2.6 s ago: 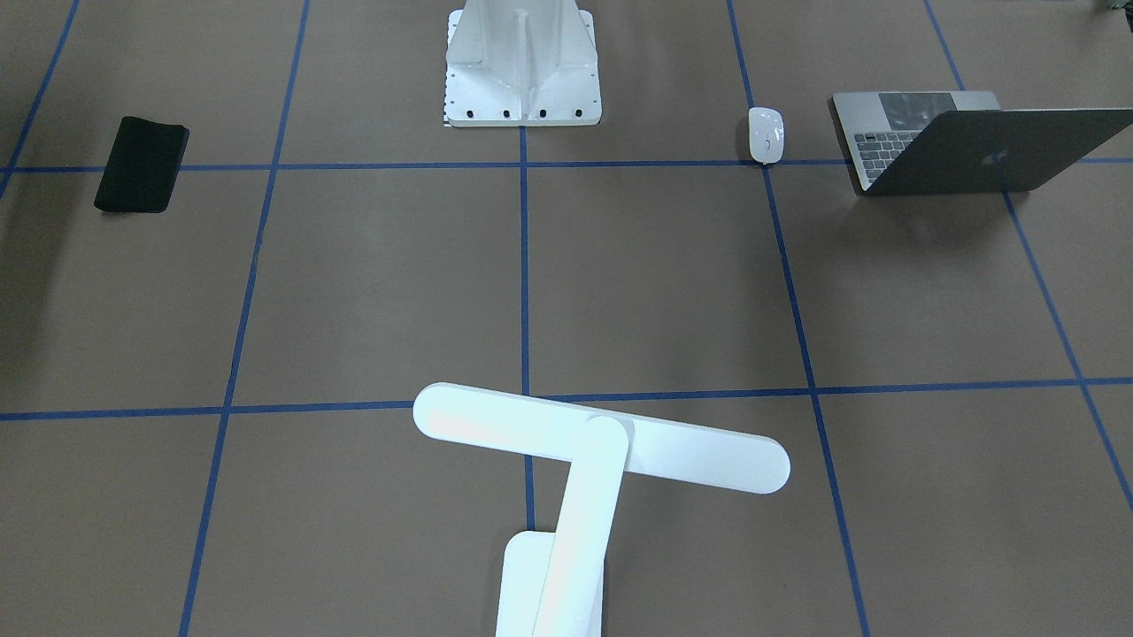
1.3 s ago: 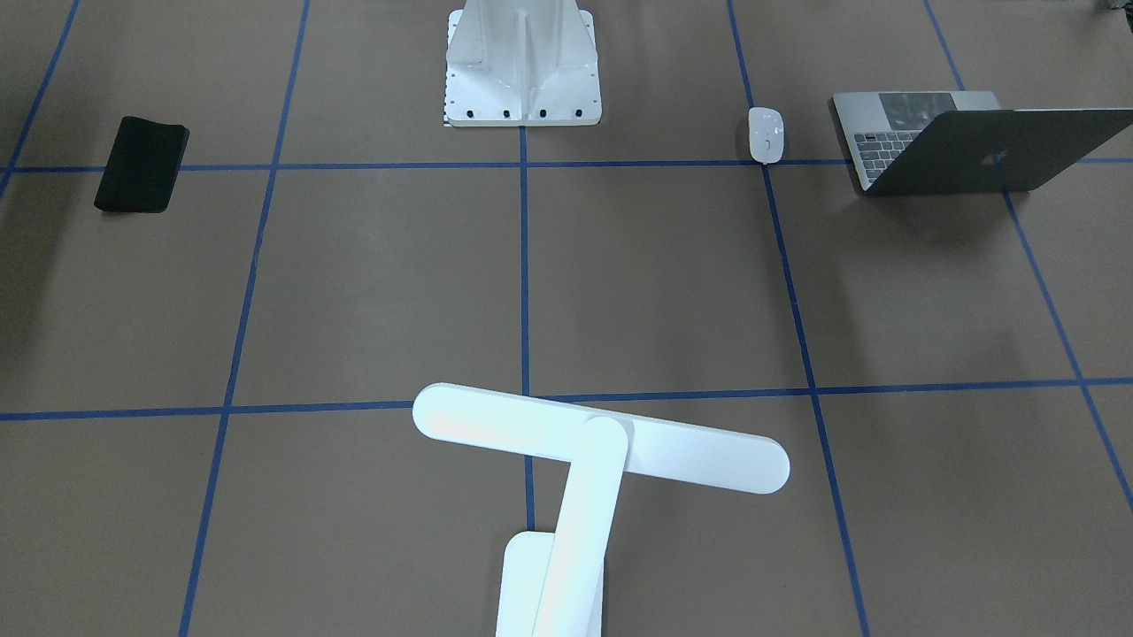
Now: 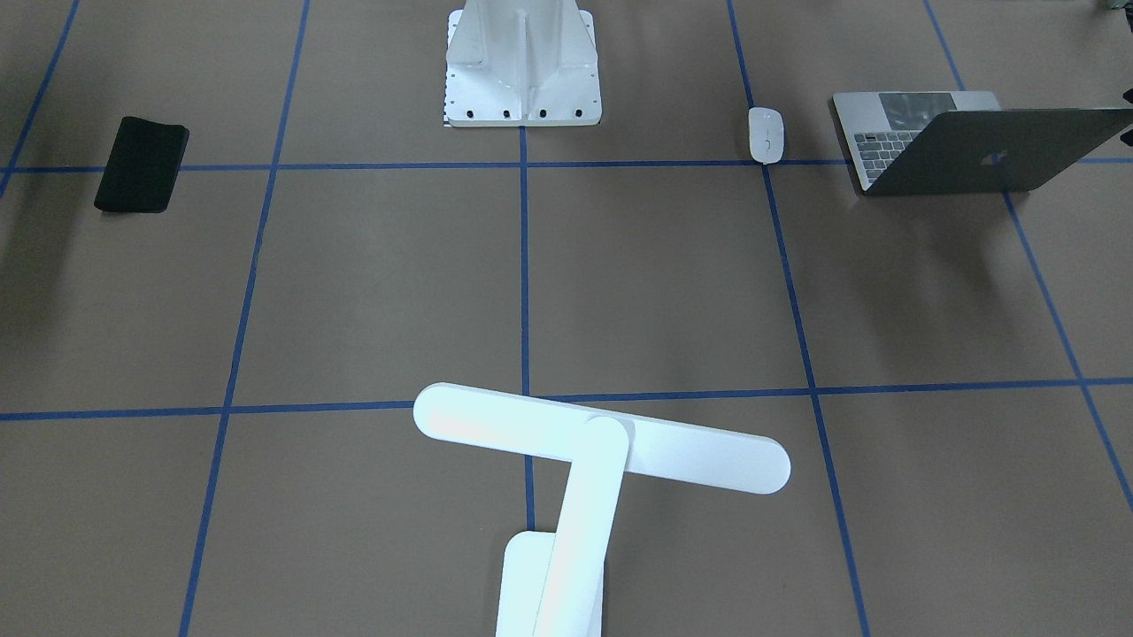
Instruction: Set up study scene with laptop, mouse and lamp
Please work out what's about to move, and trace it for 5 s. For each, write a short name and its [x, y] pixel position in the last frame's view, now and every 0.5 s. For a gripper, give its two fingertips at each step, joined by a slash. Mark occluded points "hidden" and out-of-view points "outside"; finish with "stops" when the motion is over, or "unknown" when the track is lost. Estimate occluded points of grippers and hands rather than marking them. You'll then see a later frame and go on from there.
grey laptop: [968, 143] [968, 143] [968, 143] [968, 143] [968, 143] [968, 144] [969, 146] [972, 158] [954, 164] [939, 181] [938, 204]
robot's left gripper: [1125, 102]/[1122, 140] [1123, 101]/[1125, 141] [1117, 106]/[1128, 147] [1112, 109]/[1130, 151] [1083, 117]/[1094, 160] [1060, 125]/[1068, 164] [1054, 144]/[1055, 151] [1027, 146]/[1027, 149] [1002, 153]/[1002, 155] [997, 171]/[997, 174] [1012, 190]/[1013, 194]

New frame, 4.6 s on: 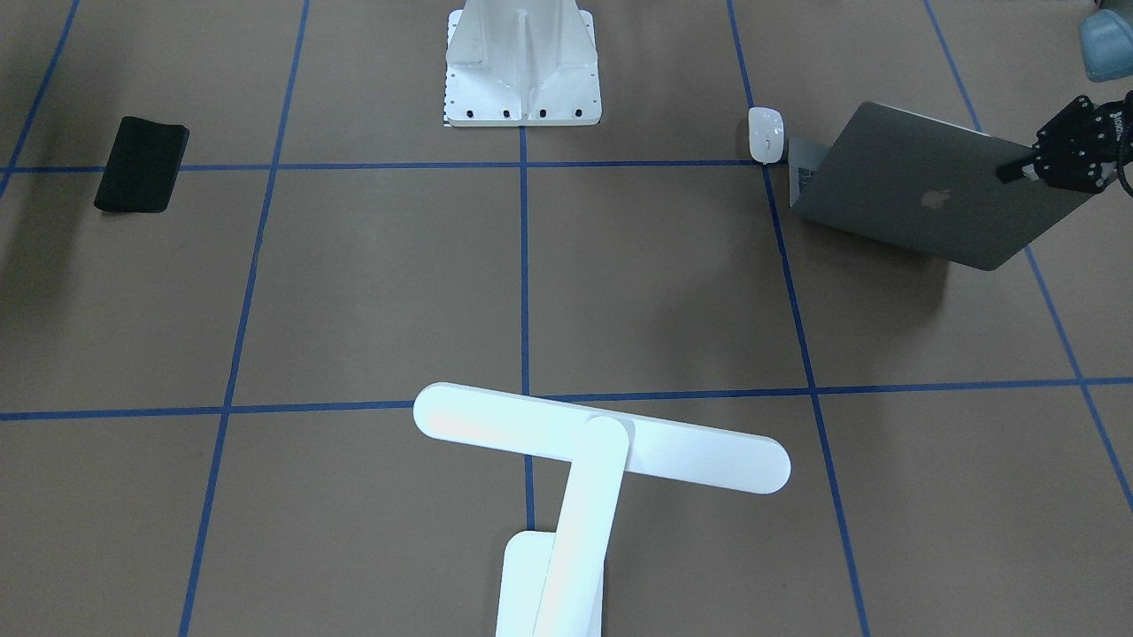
grey laptop: [937, 184] [938, 207] [904, 212] [858, 218] [793, 231] [739, 283] [709, 336] [685, 362] [660, 383] [636, 406] [612, 439]
robot's left gripper: [998, 173]/[998, 176] [1015, 193]/[1015, 196] [1017, 197]/[1018, 202] [928, 197]/[929, 202] [878, 219]/[878, 224] [810, 268]/[810, 273] [776, 320]/[776, 325] [736, 363]/[737, 369] [698, 379]/[698, 384] [697, 427]/[697, 432] [661, 449]/[662, 453]

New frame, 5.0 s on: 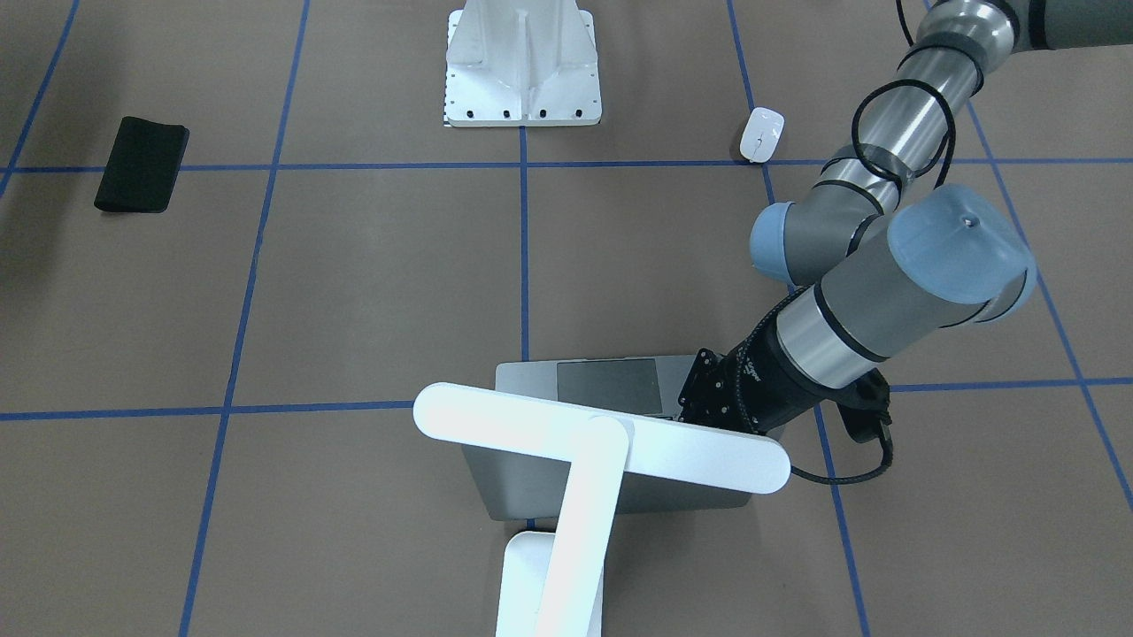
grey laptop: [611, 439] [626, 437] [640, 436] [643, 443] stops
robot's left gripper: [665, 450]/[665, 455] [646, 433]/[646, 437] [684, 448]/[684, 452] [690, 453]/[690, 466] [733, 409]/[738, 477] [914, 374]/[926, 432] [1053, 354]/[1047, 384] outside outside outside outside
robot's right gripper: outside outside outside outside outside outside outside outside outside [20, 167]/outside [70, 159]/[35, 172]

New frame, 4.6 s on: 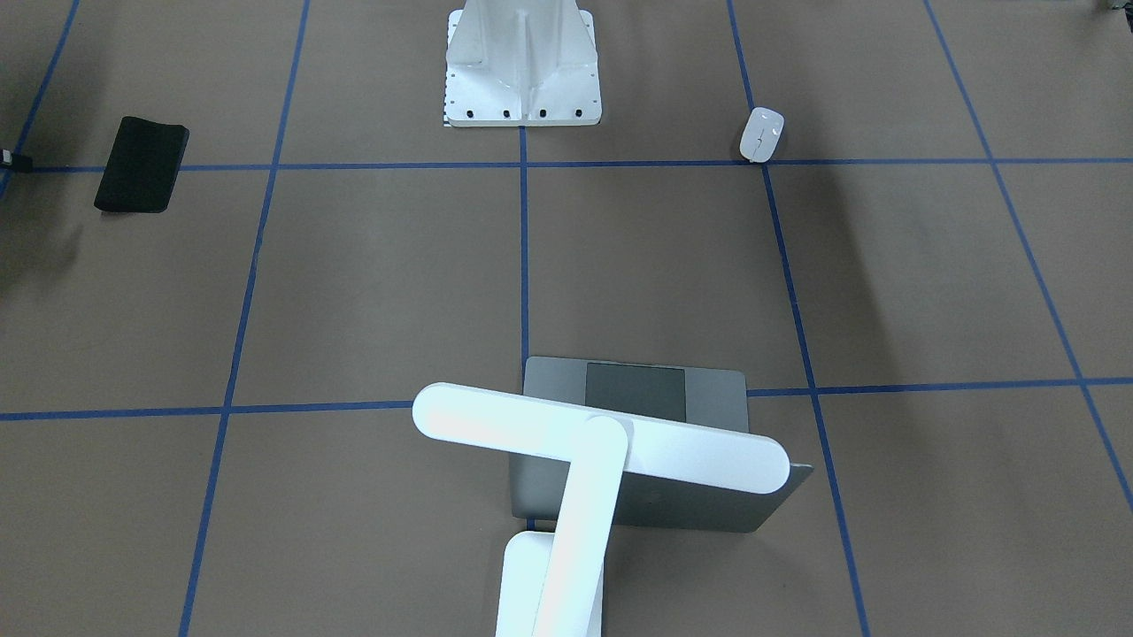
black mouse pad: [142, 165] [142, 165] [142, 165] [142, 165] [146, 165] [150, 166] [157, 163] [164, 161] [161, 165] [149, 185] [218, 216]
robot's right gripper: [29, 166]/outside [77, 159]/[42, 172] [112, 165]/[76, 180] [129, 172]/[88, 182] [146, 174]/[104, 181] [151, 177]/[111, 184] [149, 179]/[119, 184] [136, 183]/[134, 183] [135, 182]/[134, 182] [101, 187]/[101, 187] [129, 229]/[128, 229]

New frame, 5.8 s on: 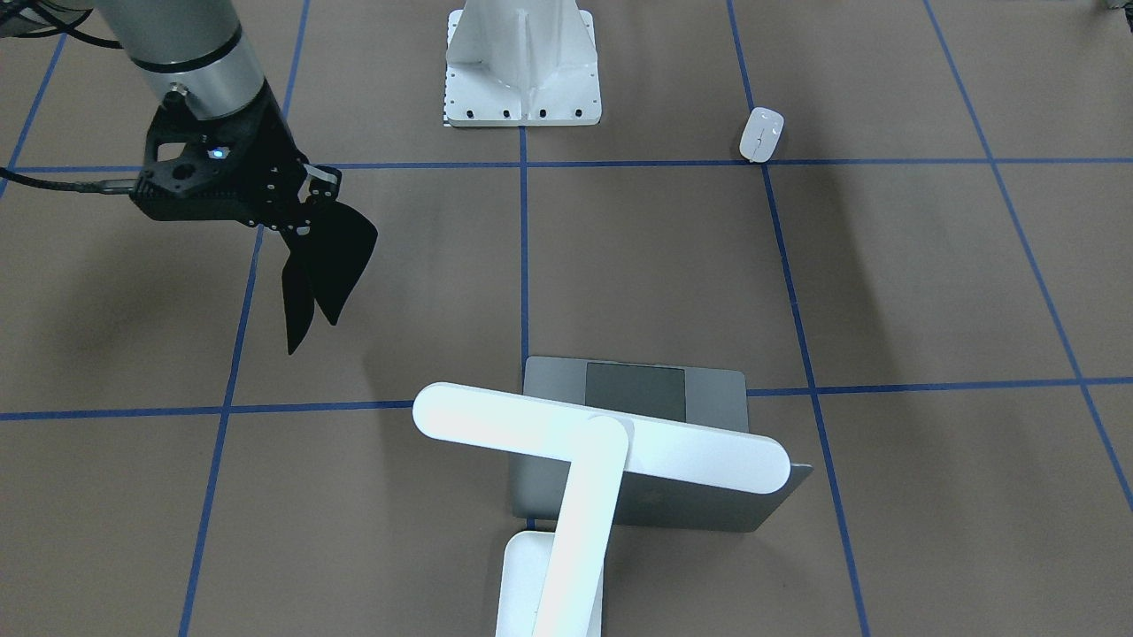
black mouse pad: [326, 265] [336, 310] [345, 355] [352, 386] stops
robot's left gripper: outside outside outside outside outside outside/[1088, 211] [1013, 191]/[959, 185] [892, 170]/[837, 162] [826, 160]/[773, 149] [787, 142]/[737, 129] [790, 136]/[741, 124]
robot's right gripper: [300, 246]/[298, 246] [362, 265]/[361, 265] [320, 295]/[301, 295] [337, 290]/[255, 292] [332, 282]/[243, 284] [282, 276]/[198, 277] [195, 258]/[112, 265] [116, 261]/[32, 276] [64, 276]/outside [56, 282]/outside [56, 288]/outside

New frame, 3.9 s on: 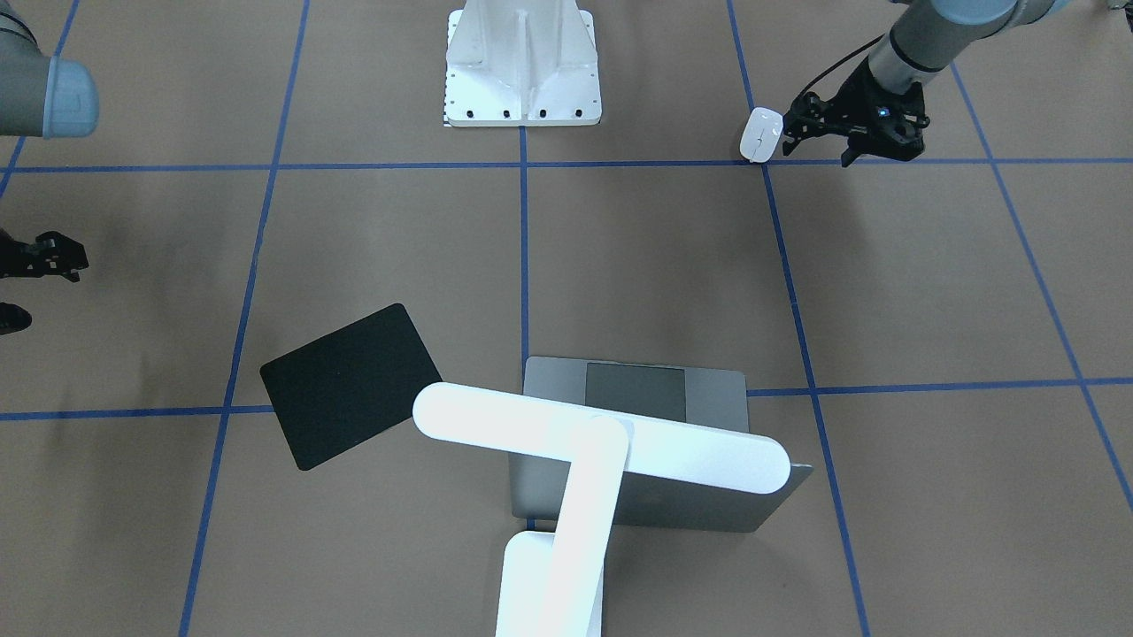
white mouse: [761, 134] [761, 134] [761, 134] [761, 135] [760, 138] [739, 135] [683, 154] [606, 186] [528, 218] [477, 251] [438, 285]
robot's left gripper: [840, 163]/[786, 152] [789, 145]/[738, 132] [790, 136]/[741, 124] [790, 136]/[741, 124] [779, 139]/[747, 131] [758, 134]/[726, 123] [722, 149]/[687, 138] [642, 162]/[603, 154] [553, 206]/[511, 202] [469, 271]/[426, 271] [425, 307]/[381, 308]
robot's right gripper: [71, 274]/outside [56, 281]/outside [56, 285]/outside [55, 298]/outside [55, 300]/outside [34, 301]/outside outside outside outside stops

